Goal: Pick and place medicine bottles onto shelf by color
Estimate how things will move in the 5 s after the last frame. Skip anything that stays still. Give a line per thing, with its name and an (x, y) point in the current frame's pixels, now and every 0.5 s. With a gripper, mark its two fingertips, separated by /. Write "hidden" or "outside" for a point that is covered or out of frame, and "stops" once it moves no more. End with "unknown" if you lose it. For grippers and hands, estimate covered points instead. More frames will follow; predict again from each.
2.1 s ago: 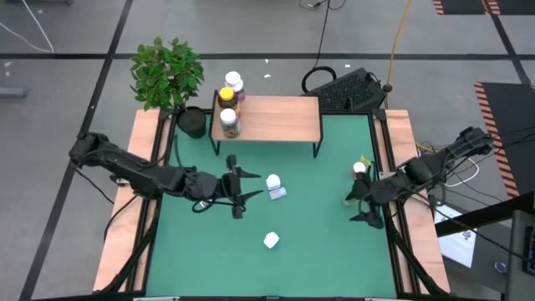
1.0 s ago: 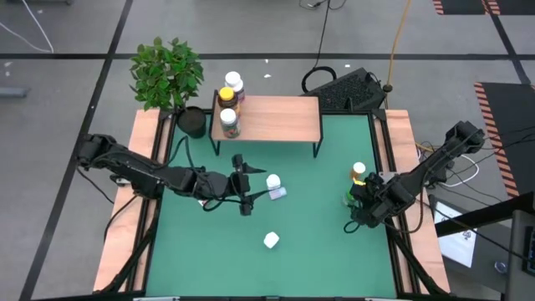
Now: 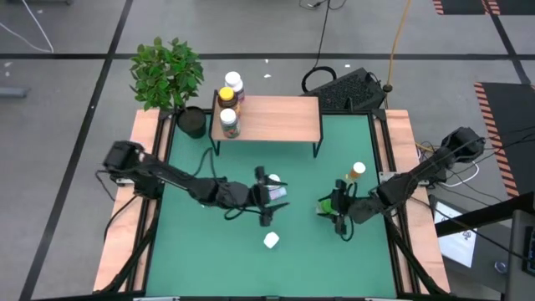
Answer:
green-capped bottle: (325, 207) (309, 208) (302, 208) (301, 205) (301, 201) (300, 198) (298, 186) (286, 148) (267, 95) (263, 89) (272, 103)
robot's left gripper: (288, 183)/(290, 201) (310, 200)/(309, 218) (308, 200)/(307, 216) (307, 198)/(307, 214) (307, 199)/(307, 210) (305, 194)/(306, 205) (303, 185)/(304, 196) (287, 137)/(292, 148) (261, 84)/(270, 91) (260, 81)/(268, 88) (276, 97)/(282, 106)
robot's right gripper: (317, 214)/(318, 202) (305, 218)/(304, 206) (299, 217)/(297, 205) (298, 215)/(296, 203) (298, 215)/(296, 203) (297, 207)/(298, 189) (309, 204)/(311, 187) (312, 198)/(315, 181) (312, 198)/(316, 182) (312, 197)/(316, 181) (309, 194)/(313, 176)

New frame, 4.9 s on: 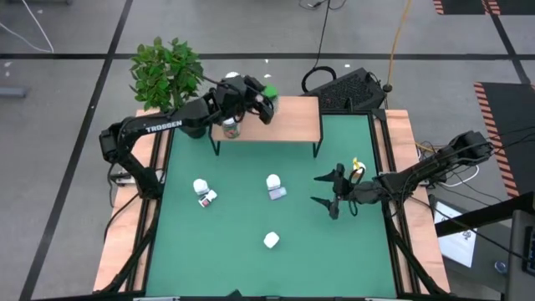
green-capped bottle: (269, 95) (285, 132) (299, 162) (304, 168) (307, 173) (301, 179) (300, 181) (298, 181) (287, 166) (275, 126) (266, 100)
robot's left gripper: (268, 88)/(275, 96) (292, 129)/(295, 140) (302, 153)/(304, 166) (309, 159)/(312, 172) (309, 164)/(311, 178) (299, 170)/(301, 188) (300, 172)/(301, 187) (300, 172)/(302, 184) (289, 161)/(292, 173) (276, 120)/(282, 131) (259, 82)/(266, 90)
robot's right gripper: (310, 196)/(313, 179) (309, 186)/(312, 167) (310, 183)/(310, 164) (305, 186)/(305, 168) (304, 184)/(303, 172) (300, 190)/(299, 178) (299, 191)/(299, 179) (297, 191)/(297, 178) (298, 188)/(300, 169) stops

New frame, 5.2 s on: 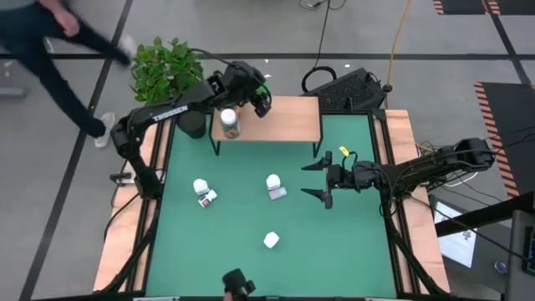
robot's left gripper: (262, 85)/(269, 94) (259, 85)/(266, 94) (258, 87)/(266, 96) (259, 87)/(267, 97) (259, 88)/(267, 98) (258, 86)/(266, 97) (257, 82)/(265, 93) (258, 79)/(266, 92) (234, 116)/(243, 126) (245, 194)/(248, 202) (260, 206)/(262, 214)
robot's right gripper: (301, 188)/(302, 168) (301, 187)/(302, 167) (301, 187)/(302, 167) (301, 187)/(302, 167) (301, 187)/(302, 168) (301, 187)/(302, 168) (301, 187)/(302, 168) (301, 186)/(303, 167) (302, 192)/(303, 173) (305, 205)/(301, 186) (301, 221)/(296, 201)

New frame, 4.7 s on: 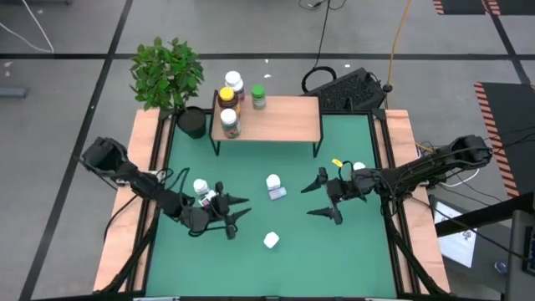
square white bottle: (271, 240) (271, 240) (271, 240) (271, 239) (272, 236) (273, 235) (274, 233) (276, 233) (276, 232) (276, 229) (275, 226)
robot's left gripper: (250, 201)/(252, 209) (269, 208)/(270, 216) (274, 222)/(274, 236) (270, 230)/(271, 248) (271, 226)/(273, 242) (268, 228)/(269, 242) (269, 227)/(271, 240) (275, 226)/(276, 240) (279, 226)/(280, 238) (278, 222)/(280, 233) (276, 221)/(278, 232)
robot's right gripper: (307, 213)/(301, 193) (297, 234)/(292, 213) (291, 234)/(287, 214) (289, 231)/(287, 211) (288, 228)/(287, 208) (288, 227)/(287, 207) (288, 227)/(287, 207) (288, 227)/(287, 207) (289, 229)/(287, 209) (286, 227)/(285, 207) (273, 232)/(272, 212)

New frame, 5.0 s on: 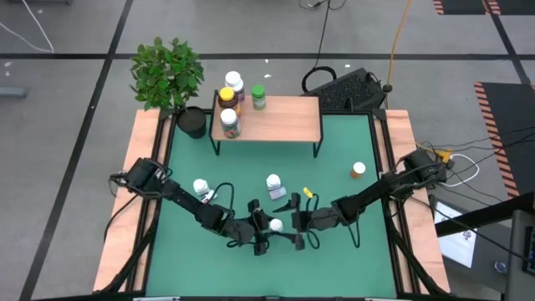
square white bottle: (275, 226) (274, 225) (274, 225) (271, 200) (264, 158) (258, 115) stops
robot's left gripper: (276, 221)/(278, 232) (275, 216)/(279, 233) (273, 214)/(277, 236) (264, 212)/(269, 233) (247, 197)/(258, 215) (251, 195)/(261, 214) (251, 193)/(261, 212) (251, 195)/(261, 213) (247, 202)/(258, 220) (210, 187)/(224, 205) (196, 176)/(209, 193)
robot's right gripper: (273, 232)/(272, 212) (272, 232)/(272, 212) (272, 233)/(271, 213) (271, 228)/(271, 219) (260, 171)/(260, 161) (255, 117)/(257, 108) (255, 114)/(257, 105) (255, 115)/(258, 102) (269, 141)/(272, 127) (294, 188)/(295, 174) (299, 197)/(299, 184)

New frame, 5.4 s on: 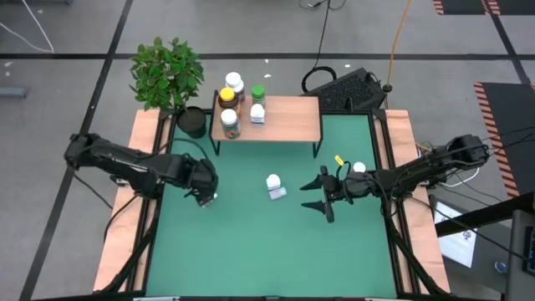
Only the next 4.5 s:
white bottle with blue label: hidden hidden hidden (242, 166) (340, 133) (334, 129) (329, 127) (328, 127) stops
small white bottle with red label: (207, 198) (207, 198) (207, 198) (216, 210) (226, 234) (224, 228) stops
robot's left gripper: (197, 171)/(208, 189) (193, 171)/(204, 188) (196, 178)/(202, 190) (197, 182)/(200, 188) (207, 182)/(209, 185) (255, 185)/(257, 194) (265, 198)/(268, 210) (263, 212)/(264, 224) stops
robot's right gripper: (301, 203)/(300, 189) (302, 206)/(301, 192) (303, 209)/(302, 195) (303, 209)/(302, 195) (303, 209)/(302, 195) (317, 173)/(323, 159) (342, 124)/(354, 118) (339, 124)/(348, 124) (332, 118)/(341, 120) (325, 123)/(333, 126)

